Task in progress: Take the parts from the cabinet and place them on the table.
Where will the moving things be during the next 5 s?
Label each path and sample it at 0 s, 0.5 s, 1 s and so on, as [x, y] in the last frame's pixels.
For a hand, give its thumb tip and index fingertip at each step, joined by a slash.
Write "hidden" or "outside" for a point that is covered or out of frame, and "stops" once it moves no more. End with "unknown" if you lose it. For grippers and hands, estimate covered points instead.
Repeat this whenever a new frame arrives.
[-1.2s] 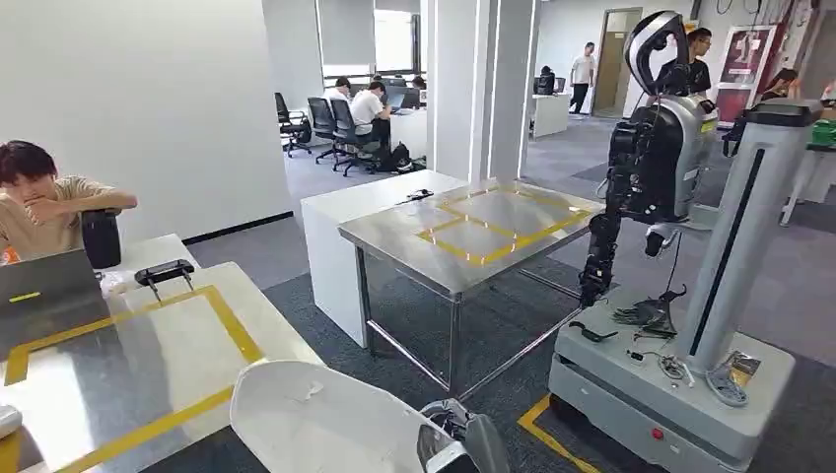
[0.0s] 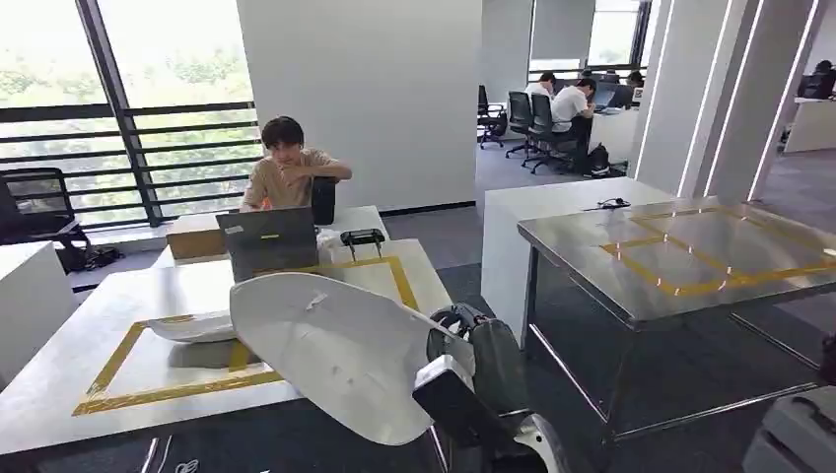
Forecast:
large white curved shell: [342, 355] [354, 354] [365, 352] [374, 353] [378, 358] [381, 361] [391, 364] [392, 358] [383, 344] [393, 371] [436, 436]
small white curved shell: [199, 327] hidden hidden [294, 310] [279, 315] [282, 324] [281, 347] [280, 376] [285, 406] [301, 423] [313, 422]
right robot hand: [434, 338]/[430, 320] [443, 337]/[438, 319] [451, 336]/[446, 318] [459, 338]/[453, 320] [461, 344]/[456, 325] [464, 347]/[459, 329] [473, 351]/[468, 334] [466, 344]/[464, 326] [443, 323]/[447, 305] [436, 340]/[446, 318] [468, 378]/[485, 339]

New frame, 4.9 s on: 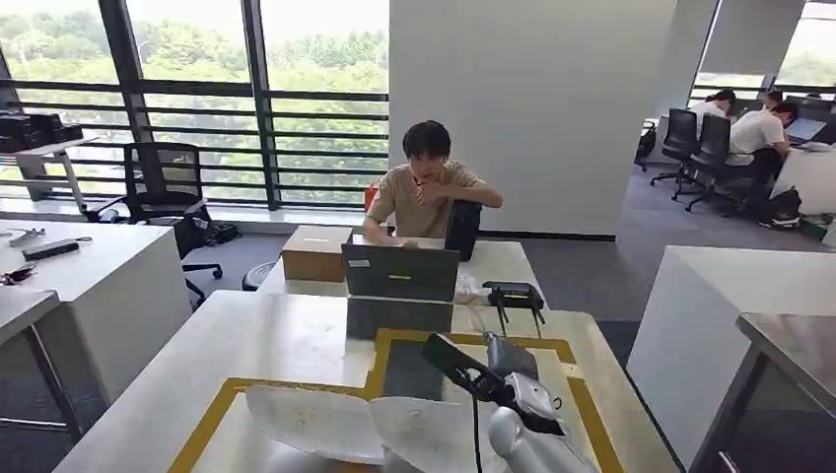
large white curved shell: [438, 436] [429, 435] [421, 434] [408, 416] [395, 395] [388, 373] [391, 350] [395, 329] [395, 314] [390, 295] [397, 285]
small white curved shell: [315, 422] [305, 424] [296, 426] [289, 411] [283, 392] [283, 371] [292, 349] [302, 328] [306, 311] [305, 293] [315, 282]
right robot hand: [468, 387]/[485, 350] [467, 340]/[486, 296] [466, 294]/[488, 241] [516, 316]/[547, 250] [578, 355]/[620, 276] [615, 379]/[664, 291] outside outside outside outside outside

